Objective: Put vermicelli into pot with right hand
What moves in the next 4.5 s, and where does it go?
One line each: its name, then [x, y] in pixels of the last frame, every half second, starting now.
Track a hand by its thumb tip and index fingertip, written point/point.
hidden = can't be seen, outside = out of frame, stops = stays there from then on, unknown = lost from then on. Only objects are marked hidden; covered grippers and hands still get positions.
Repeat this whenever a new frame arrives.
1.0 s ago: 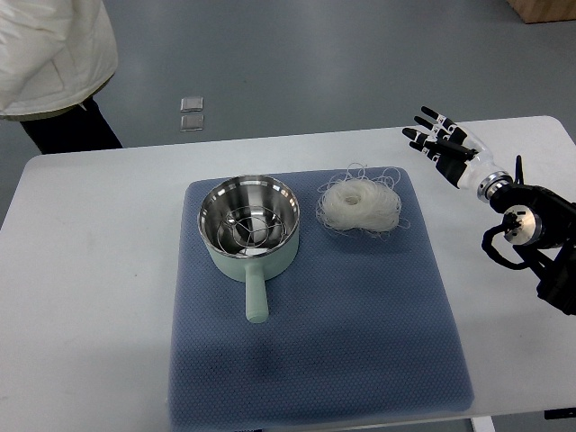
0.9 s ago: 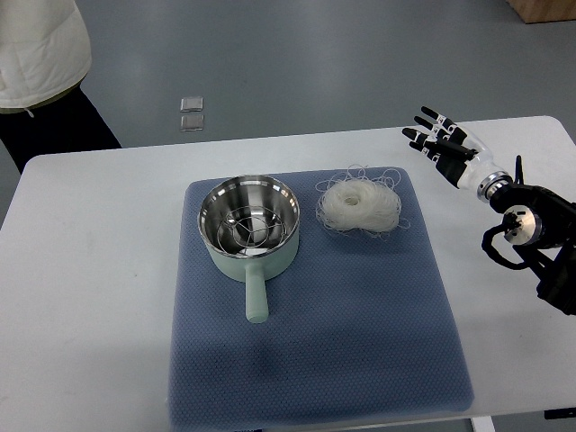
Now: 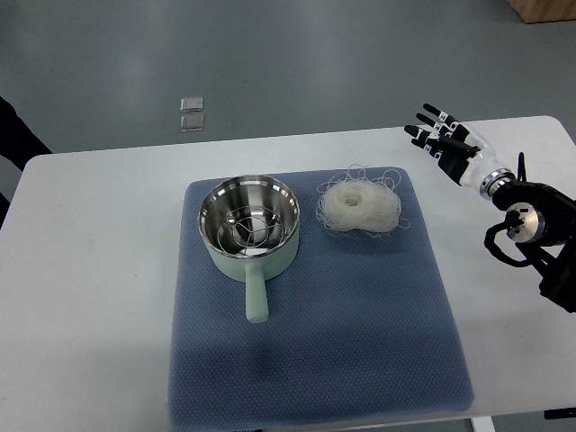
white vermicelli bundle: [359, 204] [359, 204] [359, 204] [359, 204] [356, 205] [346, 207] [313, 208] [279, 210] [252, 211] [254, 212]
black and white robot hand: [428, 142]/[413, 141] [424, 132]/[401, 122] [374, 147]/[373, 123] [372, 200]/[346, 162] [372, 222]/[338, 183] [359, 215]/[334, 181] [330, 206]/[299, 164] [301, 197]/[264, 147] [293, 177]/[261, 128] [369, 112]/[390, 101]

